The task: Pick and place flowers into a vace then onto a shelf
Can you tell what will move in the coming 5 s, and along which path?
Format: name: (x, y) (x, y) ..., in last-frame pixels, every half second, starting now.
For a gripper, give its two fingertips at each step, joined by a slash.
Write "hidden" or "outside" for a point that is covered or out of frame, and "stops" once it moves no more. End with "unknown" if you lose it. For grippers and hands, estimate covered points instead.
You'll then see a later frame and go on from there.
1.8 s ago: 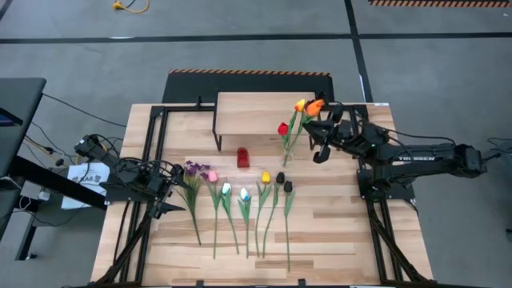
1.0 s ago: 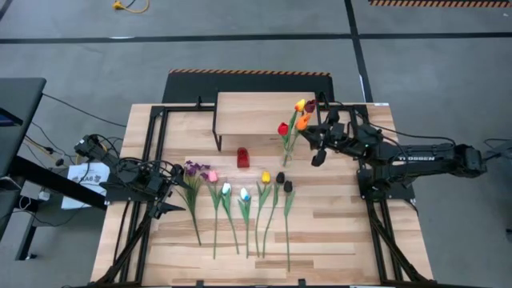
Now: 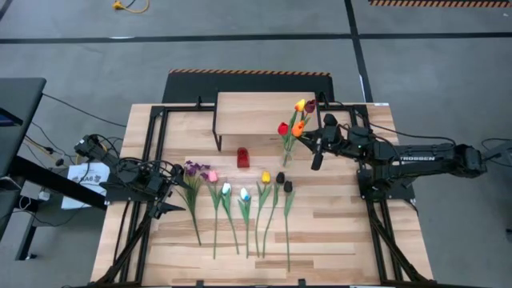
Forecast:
robot's right gripper: (297, 136)/(298, 133) (297, 138)/(300, 130) (304, 141)/(307, 131) (304, 158)/(305, 149) (298, 176)/(300, 170) (294, 187)/(298, 184) (288, 197)/(291, 193) (288, 197)/(292, 195) (288, 194)/(292, 193) (287, 194)/(290, 192) (283, 195)/(286, 193)

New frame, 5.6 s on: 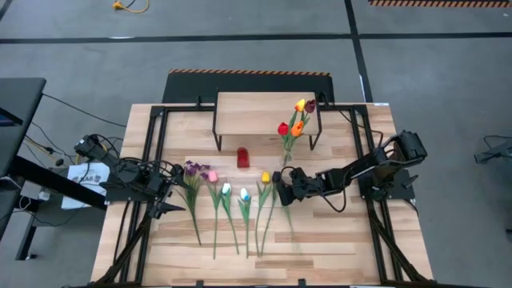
black tulip: (288, 215) (289, 214) (294, 215) (291, 211) (289, 207) (298, 193) (314, 161) (318, 142) (315, 131) (311, 120) (310, 120)
robot's right gripper: (284, 195)/(285, 195) (285, 197)/(285, 197) (284, 195)/(284, 195) (280, 197)/(280, 197) (277, 195)/(277, 195) (296, 182)/(296, 182) (318, 152)/(318, 152) (330, 123)/(330, 123) (330, 110)/(330, 110) (323, 108)/(323, 108) (321, 110)/(322, 109)

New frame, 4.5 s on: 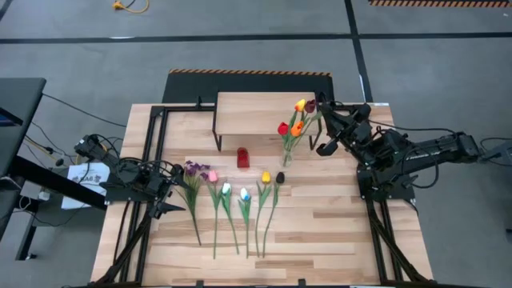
black tulip: (311, 120) (310, 120) (309, 121) (307, 124) (304, 130) (301, 134) stops
robot's right gripper: (323, 108)/(323, 108) (321, 110)/(322, 109) (319, 111)/(319, 111) (314, 116)/(314, 116) (310, 120)/(311, 120) (308, 123)/(308, 123) (306, 126)/(307, 126) (307, 126)/(307, 126) (306, 128)/(306, 127) stops

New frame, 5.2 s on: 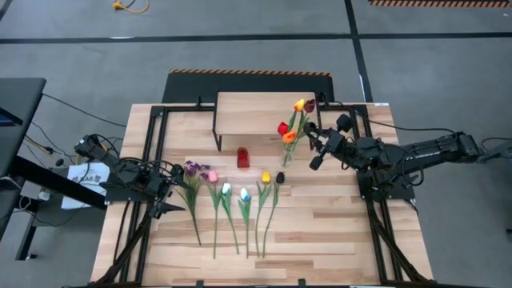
robot's right gripper: (305, 130)/(307, 127) (305, 131)/(307, 128) (304, 133)/(306, 130) (303, 137)/(307, 130) (307, 140)/(310, 133) (308, 138)/(312, 131) (309, 138)/(313, 131) (314, 141)/(318, 134) (317, 145)/(320, 137) (315, 167)/(317, 160) (302, 182)/(307, 178)

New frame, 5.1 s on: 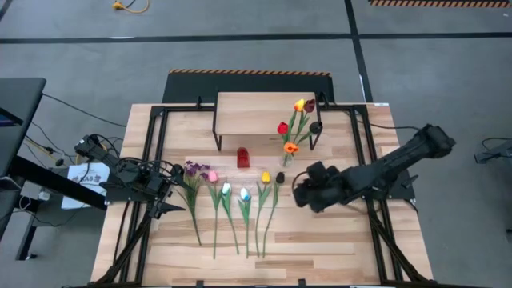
black tulip: (274, 206) (274, 206) (274, 206) (274, 206) (274, 206) (274, 206) (274, 206) (274, 206) (274, 206) (276, 205) (295, 208)
robot's right gripper: (299, 184)/(305, 180) (281, 192)/(286, 190) (276, 194)/(281, 192) (276, 193)/(281, 191) (274, 191)/(279, 189) (275, 190)/(279, 189) (275, 193)/(280, 191) (275, 195)/(279, 193) (275, 195)/(280, 193) (278, 193)/(279, 193) (288, 196)/(289, 196)

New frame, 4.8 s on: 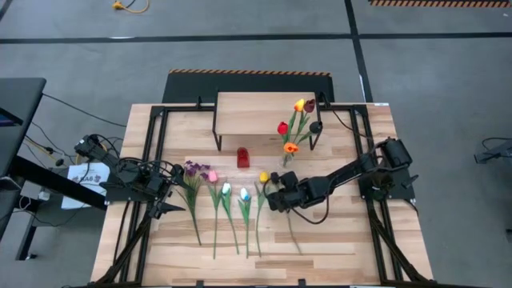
black tulip: (285, 204) (310, 214) (310, 223) (294, 207) (268, 206) (255, 203) (283, 185) (311, 166) (321, 147) (323, 131) (317, 129)
robot's right gripper: (282, 194)/(282, 194) (303, 203)/(303, 203) (300, 218)/(300, 218) (283, 208)/(283, 208) (259, 206)/(259, 206) (246, 200)/(246, 200) (277, 191)/(277, 191) (313, 165)/(313, 165) (324, 145)/(324, 144) (325, 129)/(325, 129) (317, 122)/(317, 122)

